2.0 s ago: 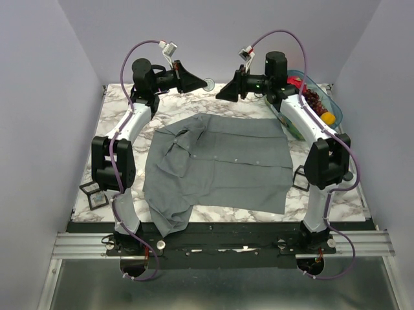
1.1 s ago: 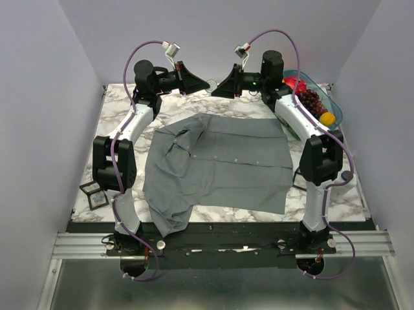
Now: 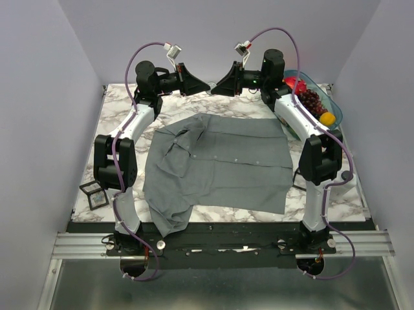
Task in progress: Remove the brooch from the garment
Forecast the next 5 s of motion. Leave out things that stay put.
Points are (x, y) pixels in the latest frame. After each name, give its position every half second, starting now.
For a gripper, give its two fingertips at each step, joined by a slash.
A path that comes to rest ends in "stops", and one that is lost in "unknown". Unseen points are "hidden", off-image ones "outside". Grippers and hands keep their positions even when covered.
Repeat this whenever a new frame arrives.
small round brooch: (212, 88) (212, 88) (212, 88) (212, 88) (213, 87) (214, 88) (215, 89) (216, 90) (216, 90) (225, 98) (260, 123)
robot's left gripper: (210, 86)/(210, 86) (212, 86)/(212, 86) (211, 86)/(211, 86) (211, 86)/(211, 86) (212, 85)/(212, 85) (213, 86)/(213, 86) (214, 88)/(214, 88) (214, 88)/(214, 88) (214, 88)/(214, 88) (213, 89)/(214, 91) (205, 117)/(207, 119)
robot's right gripper: (211, 92)/(211, 90) (211, 92)/(211, 90) (211, 92)/(211, 90) (211, 91)/(212, 90) (212, 89)/(213, 89) (214, 89)/(215, 89) (218, 88)/(219, 85) (220, 88)/(220, 84) (219, 89)/(219, 88) (220, 93)/(220, 93) (264, 121)/(264, 121)

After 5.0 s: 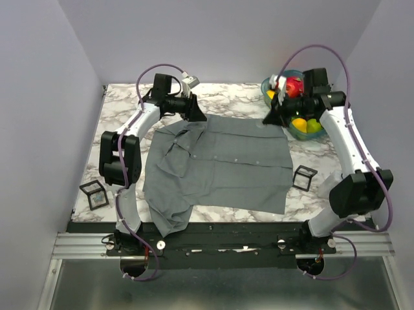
small round brooch: (260, 123) (281, 172) hidden hidden hidden hidden hidden hidden hidden (306, 179) (306, 179)
grey button-up shirt: (212, 167) (209, 163) (201, 153) stops
robot's left gripper: (205, 117)/(207, 119) (195, 136)/(197, 137) (181, 123)/(185, 125) (195, 108)/(199, 110) (195, 109)/(199, 111) (195, 110)/(199, 111) (195, 109)/(200, 111) (195, 110)/(200, 112) (196, 110)/(200, 112) (193, 110)/(198, 113) (167, 84)/(181, 91)
robot's right gripper: (264, 122)/(264, 122) (294, 182)/(294, 182) (304, 179)/(304, 179) (303, 173)/(303, 173) (304, 173)/(304, 173) (306, 173)/(306, 173) (307, 173)/(307, 173) (306, 176)/(306, 176) (304, 181)/(305, 179) (282, 155)/(285, 146) (260, 91)/(278, 84)

